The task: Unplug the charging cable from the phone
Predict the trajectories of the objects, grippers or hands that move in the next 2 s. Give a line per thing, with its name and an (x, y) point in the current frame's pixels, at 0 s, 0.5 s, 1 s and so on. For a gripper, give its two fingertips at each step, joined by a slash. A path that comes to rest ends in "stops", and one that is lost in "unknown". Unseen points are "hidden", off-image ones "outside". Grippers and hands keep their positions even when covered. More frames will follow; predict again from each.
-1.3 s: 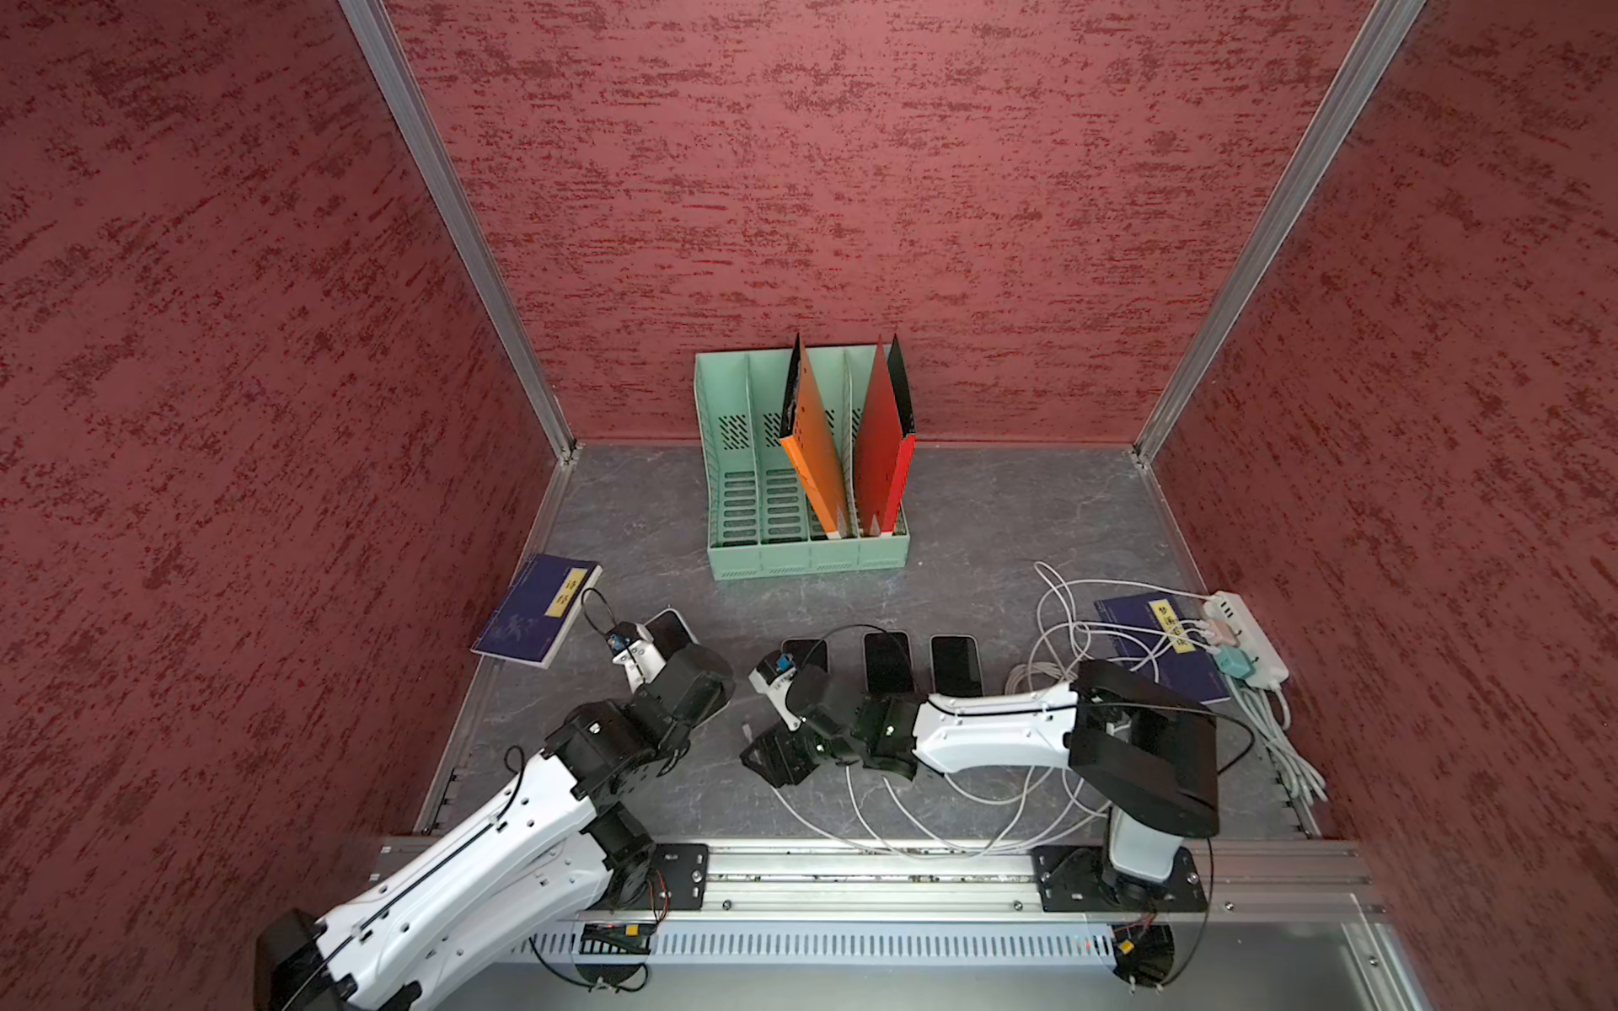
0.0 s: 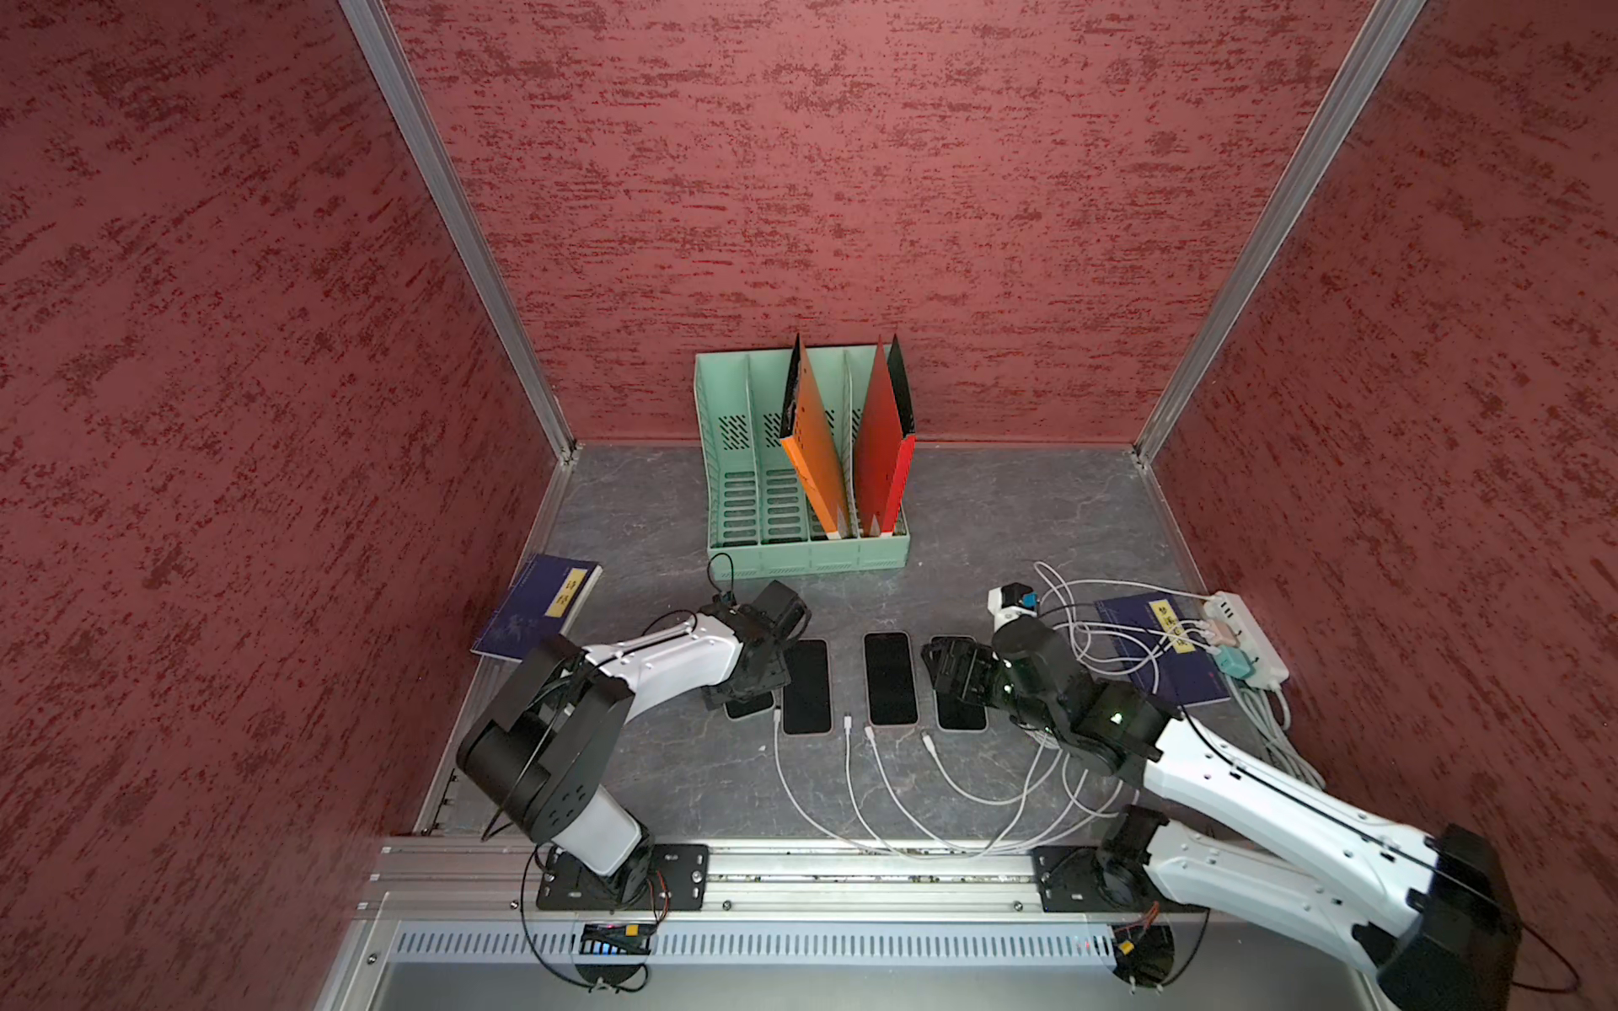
robot's left gripper: (722, 690)/(768, 676) (705, 662)/(767, 642) (587, 583)/(655, 557) (581, 591)/(640, 566) (623, 564)/(682, 557)
robot's right gripper: (924, 650)/(978, 662) (989, 595)/(1048, 617) (1063, 578)/(1131, 603) (1065, 572)/(1128, 589) (1041, 566)/(1101, 573)

